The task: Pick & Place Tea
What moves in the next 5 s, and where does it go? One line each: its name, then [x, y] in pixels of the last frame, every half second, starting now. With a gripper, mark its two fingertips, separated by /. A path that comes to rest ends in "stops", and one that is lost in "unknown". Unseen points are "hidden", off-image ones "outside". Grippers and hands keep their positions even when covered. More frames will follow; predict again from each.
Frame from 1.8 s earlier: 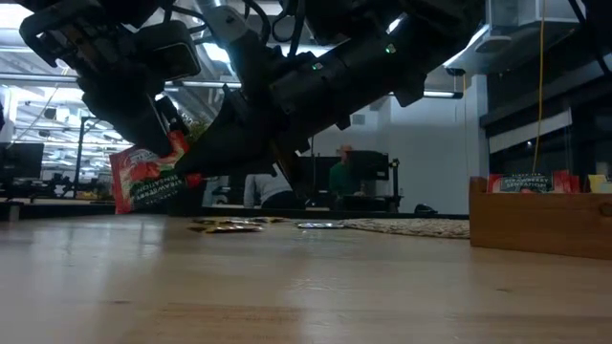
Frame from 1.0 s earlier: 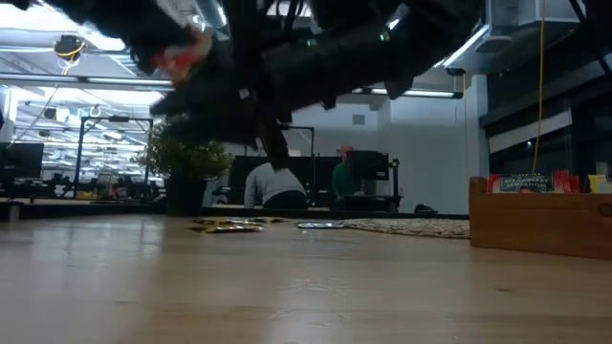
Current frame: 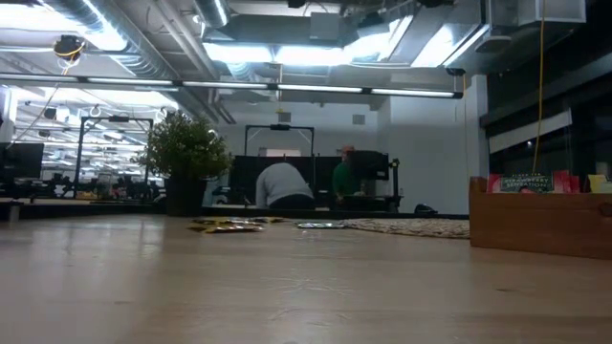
red strawberry tea packet: hidden hidden hidden hidden hidden [408, 30] [547, 89] [530, 97] [529, 99] [529, 111] [535, 148]
robot's right gripper: outside outside outside outside outside [445, 16]/[445, 17] [564, 65]/[565, 65] [547, 75]/[547, 75] [544, 77]/[544, 78] [543, 80]/[544, 81] [551, 135]/[551, 135]

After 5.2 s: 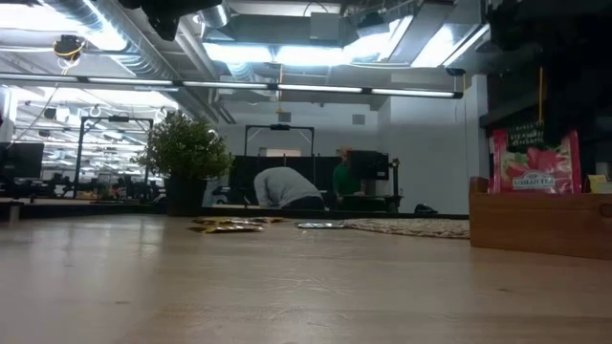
red strawberry tea packet: [536, 161] [533, 204] stops
yellow tea packet: [226, 229] [226, 229] [226, 229] [226, 229] [226, 229] [221, 230] [197, 237] [174, 244] [164, 247] stops
robot's left gripper: outside outside [224, 29]/[220, 18] [245, 122]/[245, 117] [230, 173]/[230, 173] [206, 233]/[206, 233] [162, 243]/[162, 243] [155, 219]/[154, 219] [170, 162]/[170, 162] [151, 191]/[150, 191] [152, 203]/[152, 203]
robot's right gripper: [552, 144]/[552, 144] [543, 146]/[550, 148] [440, 114]/[451, 122] [353, 92]/[362, 101] [328, 121]/[337, 129] [308, 138]/[319, 146] [273, 168]/[284, 180] [254, 165]/[262, 181] [246, 151]/[248, 157] [214, 147]/[214, 147] [192, 212]/[192, 213]

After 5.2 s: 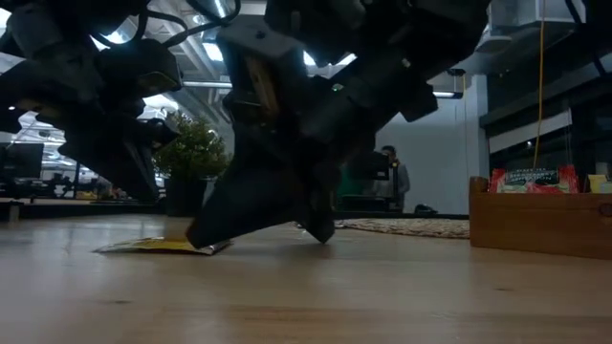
yellow tea packet: [164, 247] [170, 240] [182, 238] [181, 236] [178, 232] [167, 232] [148, 189] [138, 93] [151, 56] [170, 36] [188, 15]
robot's left gripper: [153, 203]/[152, 203] [154, 203]/[153, 203] [156, 223]/[153, 219] [168, 236]/[158, 223] [163, 229]/[161, 226] [148, 231]/[148, 231] [117, 188]/[117, 188] [94, 90]/[94, 90] [124, 56]/[124, 56] [139, 13]/[139, 13] [158, 25]/[158, 26]
robot's right gripper: [199, 258]/[199, 258] [213, 262]/[214, 262] [224, 255]/[225, 255] [224, 255]/[224, 255] [221, 251]/[222, 251] [210, 248]/[218, 251] [209, 187]/[219, 200] [221, 86]/[229, 114] [189, 1]/[195, 34] [196, 38]/[201, 63] [188, 9]/[189, 34]

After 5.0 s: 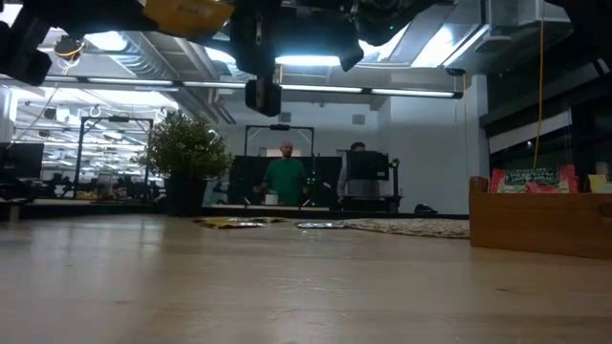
yellow tea packet: [188, 15] [188, 16] [250, 45] [261, 75] [254, 87] [242, 74] [244, 76] [244, 75] [238, 76] [232, 81] [232, 83]
robot's left gripper: [158, 25]/[158, 26] [160, 24]/[159, 26] [171, 15]/[163, 21] [216, 53]/[209, 40] [228, 71]/[223, 59] [223, 78]/[215, 68] [214, 88]/[205, 78] [222, 71]/[216, 63] [216, 71]/[216, 71] [212, 83]/[212, 83] [220, 74]/[220, 73]
robot's right gripper: [188, 9]/[189, 34] [189, 20]/[189, 22] [224, 27]/[224, 28] [265, 70]/[266, 71] [254, 72]/[254, 72] [245, 61]/[246, 62] [244, 63]/[245, 63] [241, 59]/[242, 60] [239, 58]/[243, 61] [231, 48]/[240, 59] [237, 57]/[243, 64]

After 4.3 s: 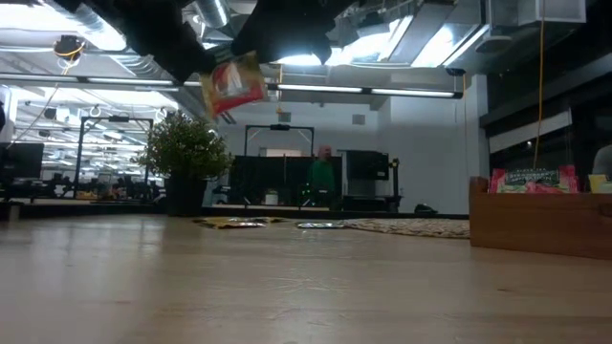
yellow tea packet: [232, 80] [232, 82] [232, 85] [240, 85] [258, 81] [357, 35] [499, 39] [588, 67] hidden hidden hidden
robot's left gripper: [211, 72]/[211, 72] [225, 72]/[224, 72] [215, 76]/[215, 76] [213, 78]/[213, 78] [211, 77]/[211, 76] [211, 77]/[211, 77] [213, 76]/[212, 75] [222, 66]/[221, 65] [246, 48]/[245, 48] [254, 42]/[254, 42] [254, 43]/[254, 42]
robot's right gripper: [234, 53]/[243, 62] [233, 51]/[241, 61] [238, 58]/[242, 62] [240, 59]/[240, 60] [255, 49]/[256, 49] outside/[356, 0] outside outside outside outside outside

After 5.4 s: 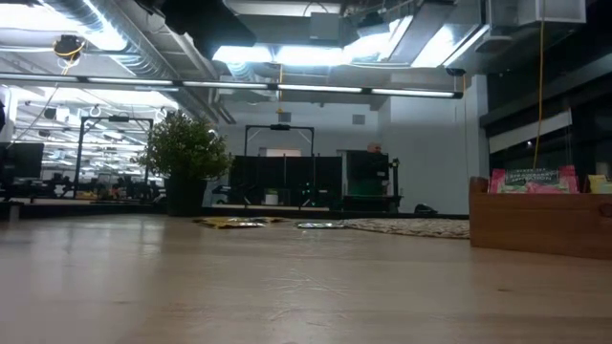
yellow tea packet: [235, 225] [235, 225] [235, 225] [235, 225] [238, 225] [207, 231] [185, 237] stops
robot's left gripper: [254, 43]/[254, 42] [254, 74]/[254, 74] [271, 148]/[271, 148] [228, 191]/[228, 191] [223, 225]/[223, 225] [183, 239]/[183, 239] [189, 136]/[189, 136] [144, 165]/[144, 165] [126, 209]/[126, 209] [98, 214]/[98, 214] [88, 202]/[88, 202]
robot's right gripper: outside [460, 75]/[470, 83] [335, 71]/[343, 84] [323, 143]/[330, 153] [316, 143]/[324, 153] [316, 140]/[324, 152] [285, 91]/[291, 109] [216, 140]/[218, 143] [211, 209]/[212, 210] stops

